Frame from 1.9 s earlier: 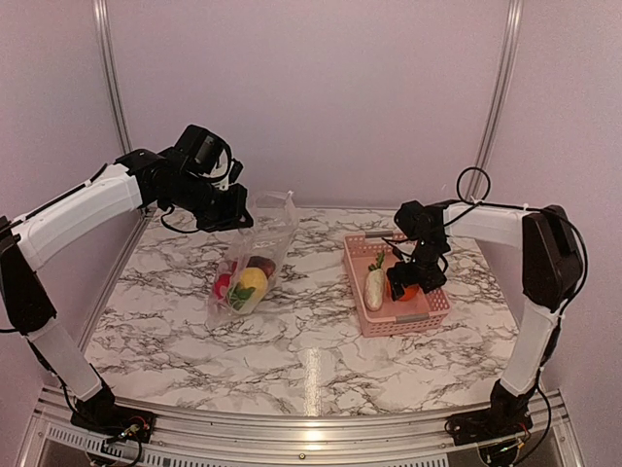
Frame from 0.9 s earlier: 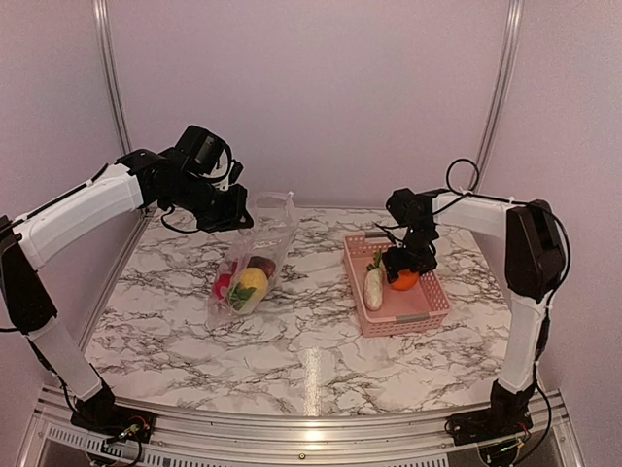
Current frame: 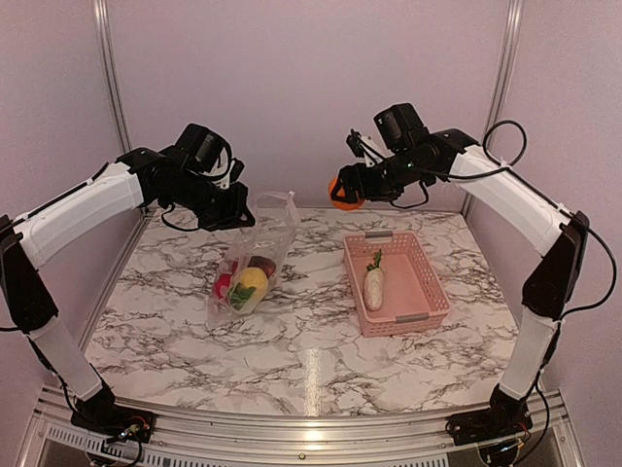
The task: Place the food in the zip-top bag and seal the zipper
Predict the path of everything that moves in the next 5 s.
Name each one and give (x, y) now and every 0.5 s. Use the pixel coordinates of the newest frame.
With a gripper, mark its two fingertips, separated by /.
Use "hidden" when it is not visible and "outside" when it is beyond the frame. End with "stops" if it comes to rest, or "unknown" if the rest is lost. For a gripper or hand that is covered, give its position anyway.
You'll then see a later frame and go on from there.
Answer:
orange fruit: (346, 193) (291, 180) (275, 208) (268, 257) (268, 259) (268, 259) (268, 259) (265, 258) stops
robot's right gripper: (333, 196)/(359, 196) (280, 186)/(304, 185) (264, 212)/(288, 210) (264, 208)/(293, 205) (288, 202)/(322, 201) (291, 216)/(309, 217) (289, 219)/(291, 219) (280, 203)/(299, 207) (357, 172)/(391, 180) (369, 225)/(396, 231) (368, 250)/(393, 256)

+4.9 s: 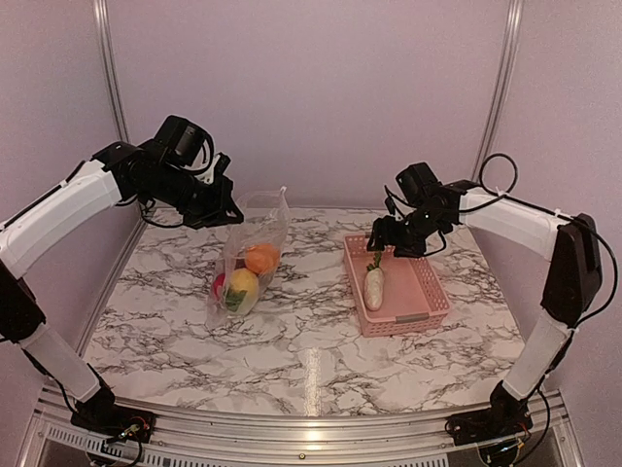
white radish with green leaves: (374, 285) (374, 285) (374, 285) (375, 286) (378, 289) (372, 238) (343, 179) (300, 172) (280, 186) (268, 232) (259, 254)
robot's right gripper: (368, 248)/(393, 253) (365, 257)/(388, 263) (365, 265)/(387, 269) (370, 276)/(391, 281) (369, 280)/(384, 284) (374, 222)/(389, 227) (336, 159)/(350, 165) (290, 155)/(305, 159) (272, 163)/(287, 167) (247, 170)/(270, 177) (252, 167)/(287, 176)

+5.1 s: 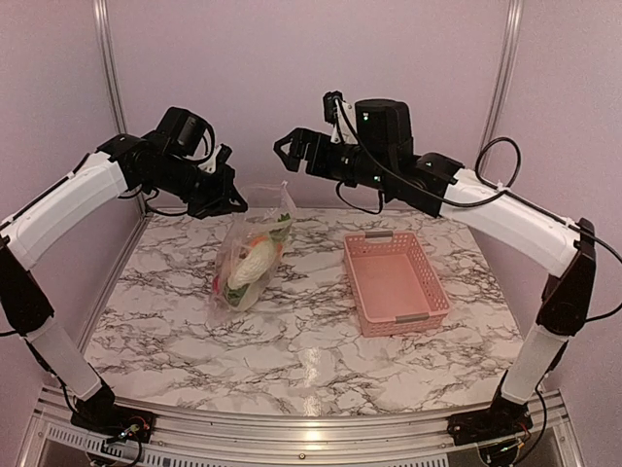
clear zip-top bag: (253, 253) (271, 251) (283, 266) (282, 265) (281, 265) (277, 269) (276, 272) (276, 272) (276, 272) (271, 271) (265, 271)
orange fruit: (265, 250) (284, 258) (303, 286) (301, 285) (298, 284) (295, 286) (294, 286) (293, 287) (293, 286) (287, 284) (279, 283)
white radish with green leaves: (258, 258) (269, 267) (274, 294) (271, 292) (270, 292) (266, 295) (264, 297) (264, 298) (263, 298) (257, 295) (248, 291)
yellow fruit: (246, 277) (256, 272) (267, 284) (265, 282) (264, 282) (261, 283) (259, 284) (258, 285) (258, 285) (256, 287) (254, 290)
red fruit: (223, 283) hidden hidden hidden hidden hidden hidden hidden hidden hidden (311, 297)
dark purple fruit: (252, 261) hidden hidden hidden (306, 289) (305, 289) (304, 289) (304, 290) (304, 289) (302, 290) (299, 292)
smooth white vegetable with leaves: (240, 296) (258, 297) (272, 313) stops
robot's left gripper: (245, 208)/(245, 208) (260, 202)/(260, 202) (262, 230)/(262, 230) (262, 229)/(262, 229) (261, 217)/(261, 217) (265, 187)/(275, 188) (279, 241)/(295, 248) (301, 238)/(308, 242) (295, 234)/(300, 236) (297, 234)/(297, 234) (285, 238)/(285, 238)
robot's right gripper: (278, 146)/(315, 156) (294, 185)/(321, 187) (340, 179)/(362, 179) (333, 223)/(346, 216) (321, 228)/(327, 222) (320, 219)/(320, 219) (319, 222)/(319, 222) (319, 222)/(319, 222) (321, 221)/(321, 221) (324, 222)/(332, 214) (321, 233)/(326, 221)

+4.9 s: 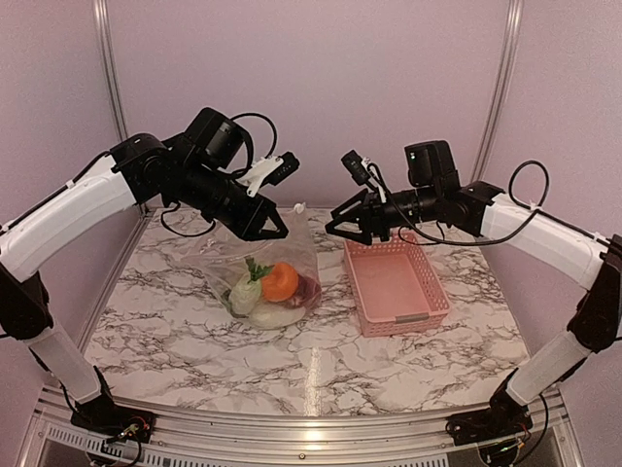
clear zip-top bag: (264, 270) (266, 275) (265, 274) (264, 273) (263, 273) (264, 274) (266, 274) (268, 276) (272, 274) (283, 270) (291, 270)
orange fruit: (279, 281) (282, 288) (281, 288) (279, 287) (278, 288) (280, 289) (282, 289) (284, 289) (289, 286) (298, 278) (305, 275)
white radish with green leaves: (248, 290) (249, 295) (248, 295) (246, 293) (245, 293) (246, 295) (248, 296) (251, 298) (256, 295) (265, 289) (276, 287)
yellow fruit: (254, 289) (256, 296) (257, 297) (256, 297) (256, 297) (257, 297) (257, 298) (259, 299) (264, 298) (272, 296) (273, 293)
red fruit: (310, 296) (315, 303) (316, 304) (316, 304) (316, 304) (317, 305) (317, 305) (317, 303) (319, 302) (325, 299) (327, 298)
dark purple fruit: (298, 291) (299, 298) (299, 298) (299, 298) (299, 299) (301, 301) (302, 301) (304, 300) (307, 299) (312, 296) (317, 295)
smooth white vegetable with leaves: (271, 314) (275, 321) (275, 321) (274, 320) (274, 320) (275, 321) (276, 321) (277, 322) (280, 321) (286, 320) (290, 319)
robot's left gripper: (285, 235)/(285, 235) (281, 241)/(281, 241) (277, 238)/(277, 238) (275, 235)/(275, 235) (270, 227)/(276, 231) (285, 199)/(296, 209) (304, 216)/(309, 222) (305, 218)/(307, 220) (296, 219)/(298, 221) (270, 227)/(272, 230) (250, 240)/(252, 243)
robot's right gripper: (326, 229)/(332, 217) (307, 233)/(311, 223) (303, 233)/(304, 227) (302, 226)/(303, 223) (303, 227)/(303, 227) (306, 228)/(306, 228) (307, 228)/(307, 228) (307, 229)/(307, 229) (321, 218)/(321, 218) (331, 211)/(331, 211) (341, 208)/(341, 208)

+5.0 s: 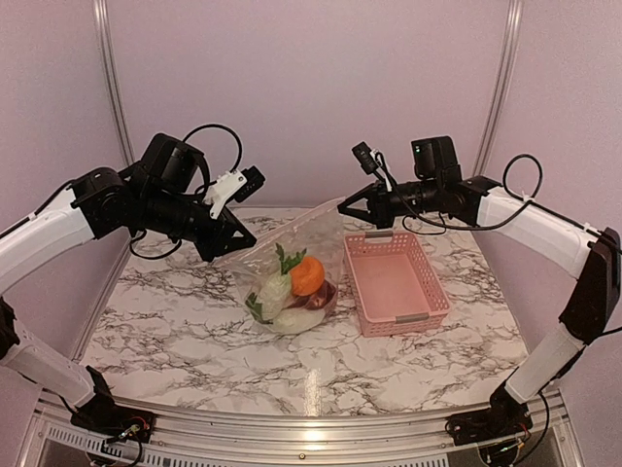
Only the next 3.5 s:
clear zip-top bag: (291, 270) (292, 269) (291, 269) (290, 269) (290, 268) (286, 258) (267, 225) (280, 265)
orange fruit: (305, 275) (307, 275) (307, 274) (305, 275) (305, 275) (299, 263) (278, 223) (298, 260)
white radish with green leaves: (276, 287) (278, 286) (278, 285) (276, 286) (276, 285) (271, 273) (252, 239) (271, 275)
yellow fruit: (273, 293) (274, 293) (274, 292) (273, 292) (275, 292) (272, 281) (243, 237) (260, 269)
red fruit: (327, 298) (328, 297) (328, 297) (328, 297) (327, 295) (319, 286) (281, 244) hidden
dark purple fruit: (317, 295) (318, 294) (317, 294) (316, 295) (315, 294) (307, 285) (276, 241) hidden
smooth white vegetable with leaves: (290, 319) (291, 319) (291, 318) (290, 318) (290, 317) (284, 308) (253, 267) (259, 289)
robot's left gripper: (251, 240)/(253, 242) (239, 246)/(240, 248) (228, 249)/(230, 251) (219, 242)/(229, 253) (260, 226)/(275, 240) (270, 227)/(270, 227) (261, 202)/(261, 202) (260, 227)/(288, 242)
robot's right gripper: (341, 208)/(341, 208) (343, 207)/(343, 207) (343, 206)/(343, 206) (341, 206)/(341, 206) (339, 207)/(339, 207) (335, 204)/(340, 200) (370, 179)/(392, 178) (399, 186)/(432, 191)

